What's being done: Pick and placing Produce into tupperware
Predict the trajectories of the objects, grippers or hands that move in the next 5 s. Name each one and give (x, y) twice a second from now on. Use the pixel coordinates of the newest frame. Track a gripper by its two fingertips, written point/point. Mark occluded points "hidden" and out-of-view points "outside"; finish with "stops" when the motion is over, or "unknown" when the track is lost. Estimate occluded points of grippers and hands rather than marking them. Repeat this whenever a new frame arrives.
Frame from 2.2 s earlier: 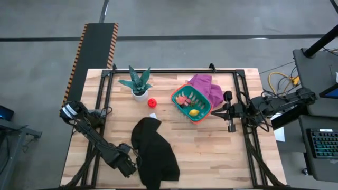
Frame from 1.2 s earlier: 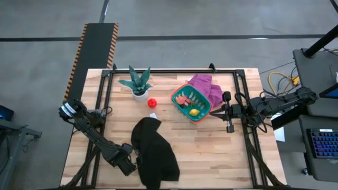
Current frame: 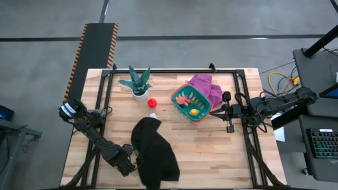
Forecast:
small red strawberry: hidden hidden hidden (144, 132) (165, 117) (181, 106) (190, 103) (191, 99) hidden (197, 109) (197, 109)
robot's left gripper: (118, 163)/(121, 167) (119, 164)/(120, 166) (124, 154)/(125, 156) (144, 130)/(145, 132) (167, 111)/(168, 113) (186, 102)/(186, 104) (191, 99)/(191, 101) (191, 94)/(192, 97) (192, 92)/(192, 96) (191, 93)/(191, 96) (179, 107)/(179, 111)

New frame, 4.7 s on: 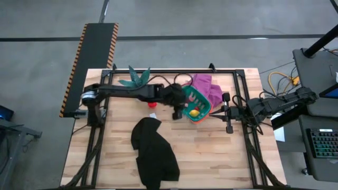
robot's left gripper: (186, 100)/(187, 104) (180, 103)/(180, 108) (190, 83)/(194, 100) (189, 86)/(192, 104) (185, 93)/(187, 111) (161, 91)/(165, 107) (154, 93)/(158, 109) (152, 93)/(157, 108) (149, 96)/(156, 107) (149, 99)/(156, 110) (152, 97)/(158, 108)
robot's right gripper: (209, 115)/(209, 115) (209, 115)/(209, 115) (209, 115)/(209, 115) (209, 115)/(209, 115) (208, 115)/(208, 115) (205, 117)/(205, 116) (193, 119)/(194, 108) stops

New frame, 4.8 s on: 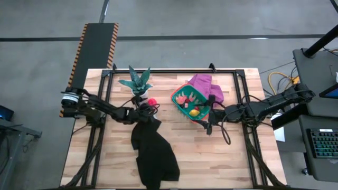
red tomato: (152, 103) (152, 103) (153, 104) (155, 104) (160, 103) (172, 99) (185, 98) (190, 99) (190, 97) (191, 96) (194, 98)
robot's left gripper: (149, 98)/(156, 108) (151, 96)/(157, 106) (152, 98)/(157, 106) (153, 98)/(157, 105) (159, 97)/(162, 104) (172, 92)/(175, 101) (187, 90)/(189, 99) (191, 93)/(193, 101) (190, 91)/(192, 99) (191, 90)/(193, 98) (194, 92)/(197, 100)
robot's right gripper: (192, 119)/(193, 106) (192, 119)/(193, 106) (192, 119)/(193, 106) (192, 119)/(193, 106) (192, 118)/(194, 105) (197, 113)/(199, 100) (201, 110)/(204, 97) stops

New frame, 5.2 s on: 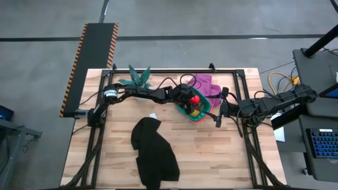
red tomato: (195, 99) (195, 100) (195, 102) (193, 103) (192, 106) stops
robot's left gripper: (195, 94)/(198, 101) (195, 95)/(198, 103) (196, 95)/(198, 103) (197, 97)/(198, 106) (199, 95)/(201, 106) (198, 109)/(195, 119) (151, 106)/(151, 108) (131, 106)/(131, 106) (131, 110)/(131, 111) stops
robot's right gripper: (202, 110)/(205, 97) (202, 110)/(205, 97) (202, 110)/(205, 97) (202, 110)/(205, 97) (202, 110)/(205, 97) (203, 110)/(206, 97) (203, 110)/(206, 97) (203, 110)/(206, 98) (203, 110)/(206, 97) (201, 126)/(199, 118) (205, 110)/(205, 110)

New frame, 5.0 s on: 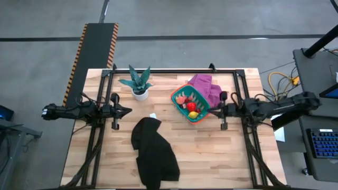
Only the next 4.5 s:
robot's right gripper: (205, 110)/(205, 110) (212, 116)/(212, 116) stops

